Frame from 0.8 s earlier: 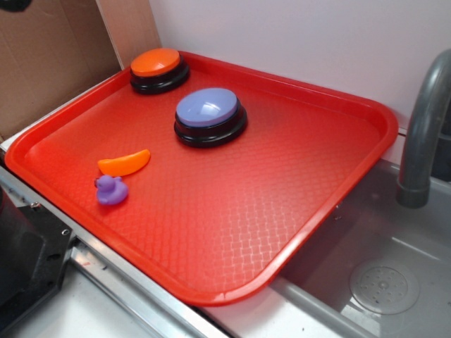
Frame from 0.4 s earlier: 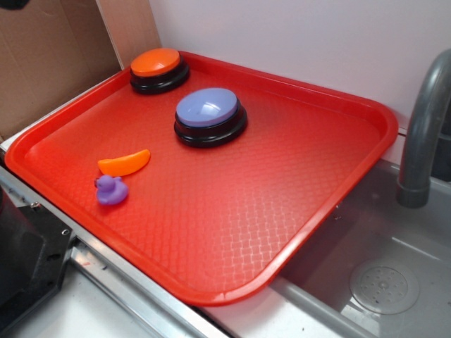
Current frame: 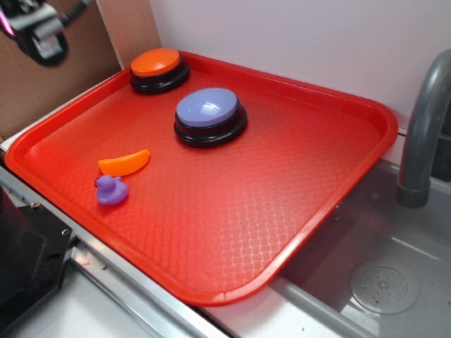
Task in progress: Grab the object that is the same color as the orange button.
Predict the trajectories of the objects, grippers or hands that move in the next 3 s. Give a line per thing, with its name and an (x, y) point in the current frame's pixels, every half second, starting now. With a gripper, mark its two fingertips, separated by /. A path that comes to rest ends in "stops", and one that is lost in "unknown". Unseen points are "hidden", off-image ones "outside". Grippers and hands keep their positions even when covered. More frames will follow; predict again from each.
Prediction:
orange toy fruit slice: (125, 164) (125, 164) (125, 164) (125, 164) (125, 165) (124, 164) (105, 130)
robot's right gripper: (34, 39)/(63, 56) (84, 96)/(109, 118) (115, 129)/(140, 153) (128, 151)/(153, 174) (137, 158)/(152, 170) (137, 158)/(150, 169) (122, 123)/(138, 131)

